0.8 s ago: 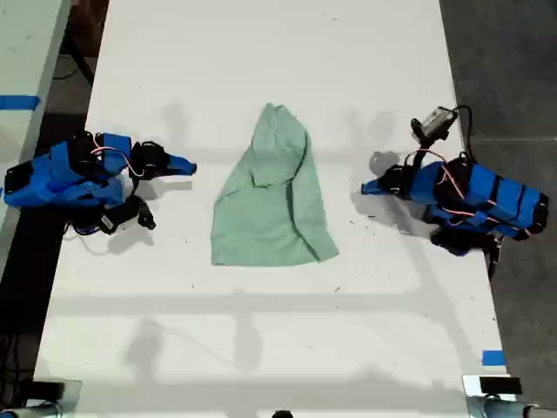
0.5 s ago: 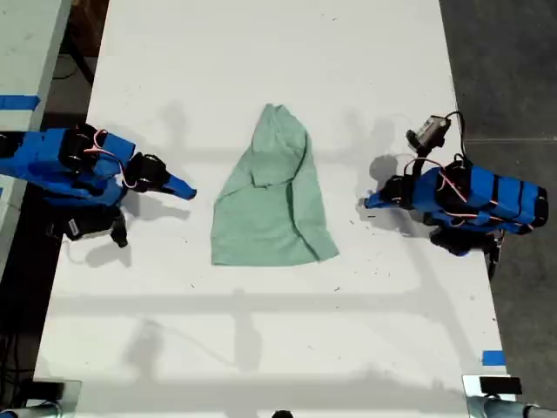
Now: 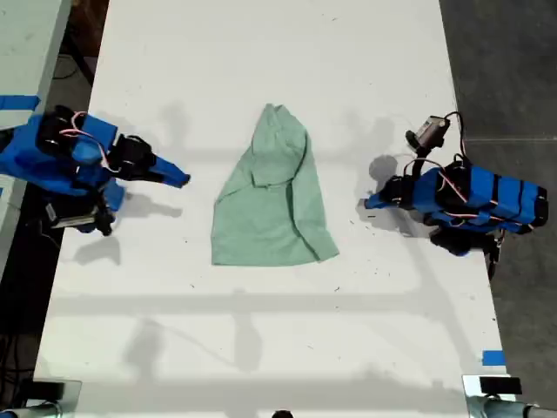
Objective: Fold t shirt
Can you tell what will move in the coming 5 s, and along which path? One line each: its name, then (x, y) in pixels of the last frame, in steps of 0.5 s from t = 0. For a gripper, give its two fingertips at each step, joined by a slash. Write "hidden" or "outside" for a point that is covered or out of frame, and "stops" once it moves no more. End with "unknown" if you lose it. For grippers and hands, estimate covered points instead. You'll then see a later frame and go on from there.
green cloth t-shirt: (272, 201) (272, 201) (269, 202) (277, 204) (285, 203) (290, 202) stops
robot's left gripper: (193, 185)/(192, 186) (224, 237)/(212, 236) (229, 231)/(228, 231) (256, 224)/(256, 224) (294, 225)/(293, 225) (306, 227)/(298, 224) (247, 169)/(247, 169) (198, 180)/(198, 180) (196, 185)/(196, 185) stops

